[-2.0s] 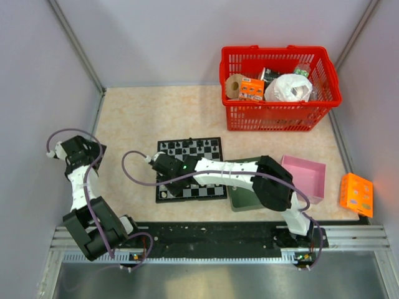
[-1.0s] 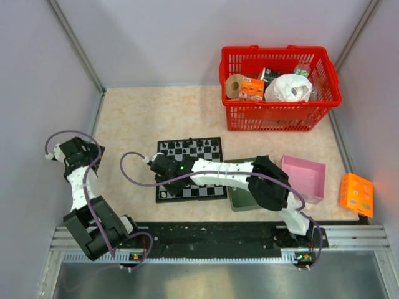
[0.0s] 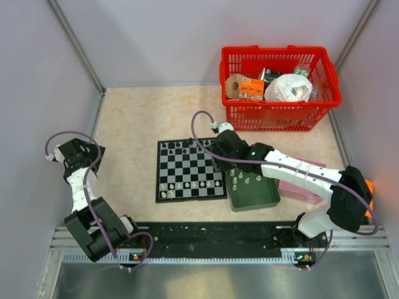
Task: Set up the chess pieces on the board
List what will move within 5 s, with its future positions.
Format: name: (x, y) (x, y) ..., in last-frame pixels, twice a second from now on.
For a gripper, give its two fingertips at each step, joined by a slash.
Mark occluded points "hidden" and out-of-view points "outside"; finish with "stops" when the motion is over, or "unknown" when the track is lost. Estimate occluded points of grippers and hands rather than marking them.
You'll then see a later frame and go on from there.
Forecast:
robot's right gripper: (213, 164)/(221, 162) (238, 169)/(244, 168) (239, 173)/(244, 172) (241, 172)/(242, 171) (220, 158)/(221, 157) (187, 189)/(188, 188) (179, 191)/(179, 190) stops

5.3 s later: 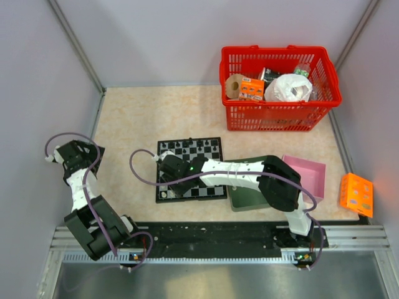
white chess queen: hidden (232, 173) (232, 173) (232, 173) (232, 173) (232, 173) (232, 173) (233, 172) (232, 168) (219, 168) (198, 181)
robot's right gripper: (176, 192)/(181, 188) (195, 168)/(204, 163) (238, 165)/(248, 164) (232, 169)/(240, 167) (231, 171)/(237, 170) (230, 168)/(235, 168) (231, 170)/(235, 169) (232, 168)/(233, 168) (232, 165)/(234, 164) (224, 162)/(226, 162) (194, 180)/(195, 180)

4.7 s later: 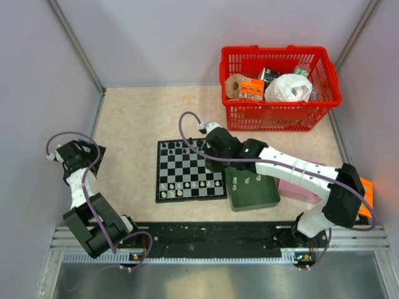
white chess queen: (208, 170) (190, 190) (187, 190) stops
robot's right gripper: (208, 166)/(209, 165) (189, 186)/(190, 186) (185, 187)/(186, 187) (184, 188)/(186, 187) (183, 187)/(189, 182) (225, 158)/(235, 156) (233, 173)/(241, 171) (231, 177)/(238, 175) (231, 178)/(237, 176) (233, 178)/(236, 178) (235, 175)/(237, 174)

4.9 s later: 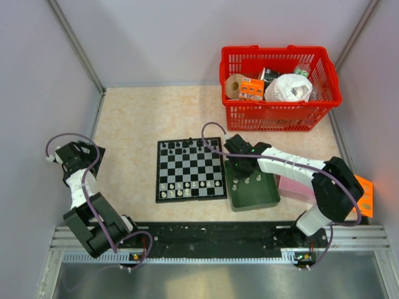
white chess king: (236, 180) (213, 175) (198, 190) stops
robot's right gripper: (236, 177)/(237, 177) (215, 168)/(217, 167) (198, 189)/(199, 188) (196, 190)/(197, 189) (195, 189)/(196, 188) (193, 189)/(196, 187) (192, 183)/(201, 177) (241, 166)/(252, 165) (242, 177)/(253, 177) (249, 171)/(259, 171) (254, 173)/(262, 173)

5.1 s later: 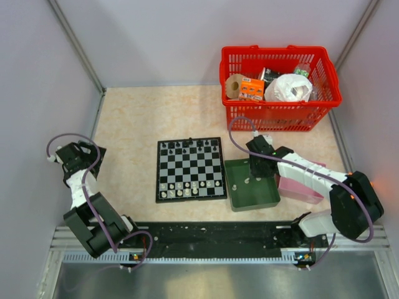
white chess bishop: (259, 178) hidden hidden hidden hidden hidden hidden (203, 191) stops
robot's right gripper: (254, 174)/(262, 174) (256, 176)/(261, 176) (258, 177)/(259, 177) (247, 158)/(248, 158) (215, 179)/(215, 179) (205, 190)/(206, 189) (203, 190)/(204, 190) (201, 191)/(205, 188) (226, 165)/(237, 163) (246, 177)/(255, 177) (245, 179)/(252, 179)

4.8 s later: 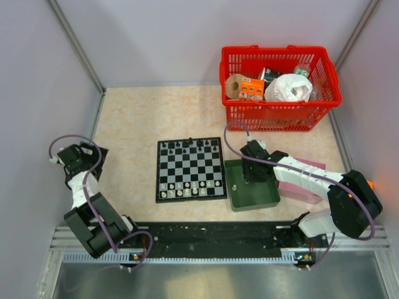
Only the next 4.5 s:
white chess knight: (247, 181) (247, 181) (246, 181) (235, 179) (217, 178) (213, 182) (212, 188) stops
robot's right gripper: (245, 179)/(254, 179) (245, 178)/(250, 178) (246, 179)/(248, 179) (243, 173)/(244, 173) (217, 172)/(217, 172) (211, 187)/(212, 186) (212, 189)/(212, 189) (211, 189)/(212, 189) (209, 189)/(212, 187) (227, 170)/(234, 168)

